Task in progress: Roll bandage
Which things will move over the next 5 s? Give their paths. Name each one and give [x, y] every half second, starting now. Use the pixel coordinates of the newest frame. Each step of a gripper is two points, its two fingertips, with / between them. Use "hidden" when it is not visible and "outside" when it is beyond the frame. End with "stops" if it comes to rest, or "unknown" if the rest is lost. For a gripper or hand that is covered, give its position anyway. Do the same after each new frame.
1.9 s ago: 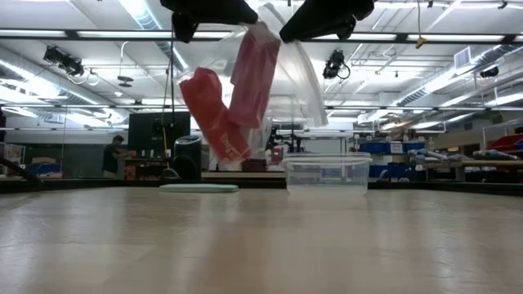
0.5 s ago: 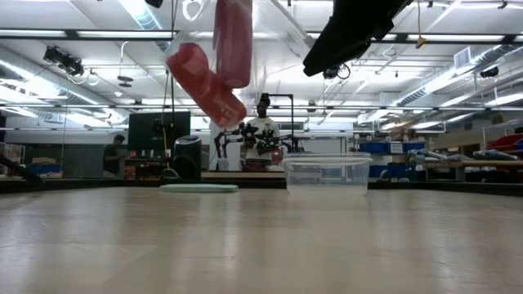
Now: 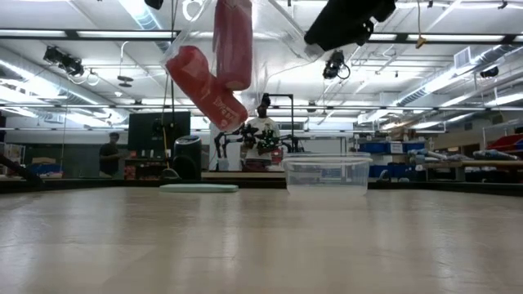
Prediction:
clear zip bag with red bandage rolls: [239, 56] [247, 62] [247, 70] [273, 84] [293, 81] [301, 78] [305, 77] [307, 77] [309, 77] [292, 85] [284, 85]
robot's left gripper: outside outside outside [272, 7]/[272, 7] [284, 10]/[284, 10] [285, 2]/[285, 2] [282, 3]/[282, 3] [284, 5]/[284, 5] [284, 6]/[284, 6] [284, 6]/[284, 6] [282, 12]/[282, 12]
robot's right gripper: [307, 42]/[307, 53] [290, 20]/[291, 34] [294, 14]/[293, 29] [297, 10]/[297, 29] [334, 18]/[335, 30] [341, 13]/[338, 28] [330, 4]/[329, 23] outside/[316, 7] outside/[317, 11] [307, 23]/[308, 38] [312, 41]/[312, 42]

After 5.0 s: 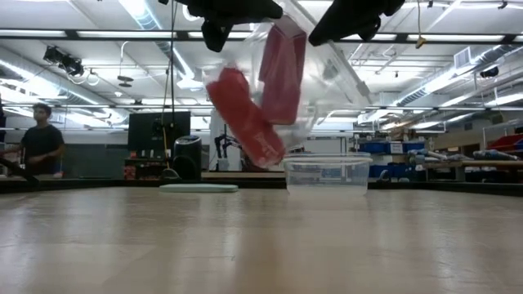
clear zip bag with red bandage rolls: [284, 85] [293, 91] [322, 82] [331, 102] [333, 128] [326, 141] [321, 156] [319, 164] [331, 168] [341, 169] [340, 167]
clear plastic container: [327, 175] [327, 175] [327, 175] [327, 175] [326, 175] [321, 175] [319, 175] [321, 174] [330, 173] [338, 173] [339, 173]
robot's left gripper: [282, 12]/[282, 12] [276, 22]/[281, 7] [257, 19]/[265, 6] [256, 22]/[264, 8] [256, 23]/[264, 8] [257, 22]/[264, 6] [256, 25]/[263, 11] [254, 30]/[261, 16] stops
robot's right gripper: [312, 41]/[312, 42] [313, 45]/[313, 45] [333, 48]/[333, 48] [337, 67]/[337, 67] [341, 97]/[341, 97] [329, 107]/[329, 107] [315, 133]/[315, 133] [315, 155]/[314, 154] [324, 162]/[323, 163] [335, 161]/[333, 158] [325, 139]/[321, 138]

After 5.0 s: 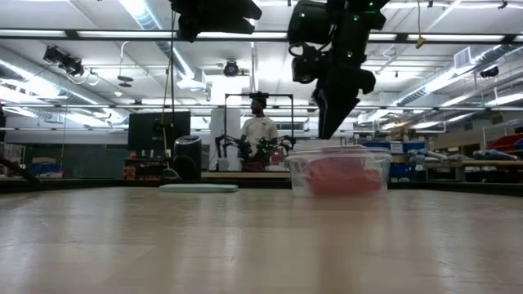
clear zip bag with red bandage rolls: [340, 167] [340, 167] [340, 168] [340, 168] [346, 170] [356, 173] stops
clear plastic container: [339, 173] [339, 173] [339, 173] [339, 173] [343, 173] [354, 173] [360, 172] stops
robot's left gripper: [254, 29]/[261, 16] [254, 29]/[261, 15] [254, 29]/[261, 15] [254, 30]/[261, 15] [254, 29]/[260, 13] [255, 27]/[261, 11] [254, 28]/[261, 12] [247, 42]/[252, 29] [226, 57]/[226, 38] [191, 85]/[195, 71] [185, 108]/[192, 96]
robot's right gripper: [325, 139]/[321, 138] [316, 138]/[316, 140] [306, 139]/[314, 143] [298, 136]/[310, 142] [307, 150]/[320, 154] [329, 180]/[342, 181] [314, 156]/[326, 158] [295, 118]/[304, 123] [294, 59]/[302, 65] [278, 81]/[282, 82] [266, 91]/[270, 95]

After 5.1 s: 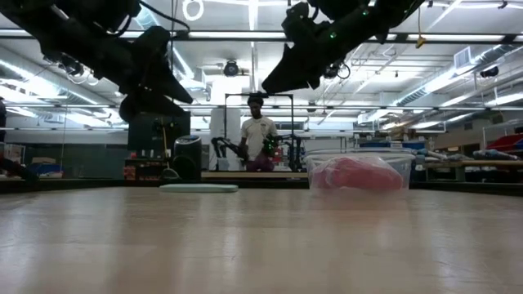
pale green lid: [199, 188] [199, 188] [199, 188] [199, 188] [199, 188] [199, 188] [199, 188] [199, 188] [203, 188] [207, 188] [211, 189]
robot's left gripper: [186, 112]/[192, 100] [184, 126]/[192, 115] [176, 143]/[185, 135] [169, 161]/[179, 156] [169, 164]/[179, 158] [173, 169]/[183, 166] [171, 169]/[182, 166] [165, 184]/[176, 181] [170, 188]/[181, 183] stops
robot's right gripper: [263, 86]/[266, 90] [250, 106]/[253, 110] [225, 133]/[229, 134] [227, 139]/[232, 139] [230, 138]/[235, 141] [235, 161]/[240, 163] [234, 172]/[240, 172] [233, 174]/[237, 173] [244, 183]/[246, 181] [246, 183]/[248, 180] [246, 181]/[250, 178]

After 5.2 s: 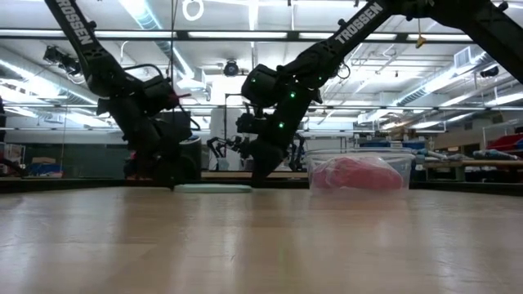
pale green lid: [212, 189] [211, 189] [221, 190] [229, 190] stops
robot's left gripper: [175, 189]/[185, 184] [180, 190]/[189, 184] [190, 183]/[197, 170] [208, 168]/[215, 157] [184, 185]/[194, 179] [184, 191]/[194, 185] [186, 190]/[196, 184] [189, 190]/[198, 184] stops
robot's right gripper: [251, 185]/[255, 182] [248, 188]/[249, 185] [247, 190]/[247, 187] [249, 190]/[249, 186] [249, 190]/[247, 186] [272, 171]/[272, 169] [278, 183]/[276, 181] [284, 197]/[282, 194] [278, 196]/[276, 193] stops

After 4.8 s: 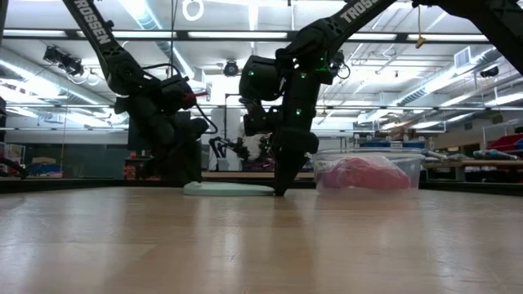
pale green lid: [229, 189] [228, 189] [228, 189] [228, 189] [228, 189] [216, 189] [217, 188] [217, 187] [216, 184] [215, 175] [210, 176]
robot's left gripper: [192, 189]/[201, 182] [192, 189]/[201, 182] [192, 189]/[201, 182] [192, 189]/[201, 182] [193, 188]/[202, 181] [199, 183]/[201, 182] [202, 182]/[202, 182] [204, 180]/[204, 180] [204, 178]/[204, 178] [204, 157]/[204, 157] [200, 159]/[200, 159]
robot's right gripper: [277, 196]/[276, 194] [277, 196]/[276, 194] [276, 196]/[275, 193] [276, 196]/[275, 193] [276, 196]/[275, 193] [276, 196]/[275, 193] [276, 196]/[275, 193] [276, 196]/[275, 193] [275, 194]/[275, 192] [269, 192]/[270, 190] [269, 186]/[270, 184]

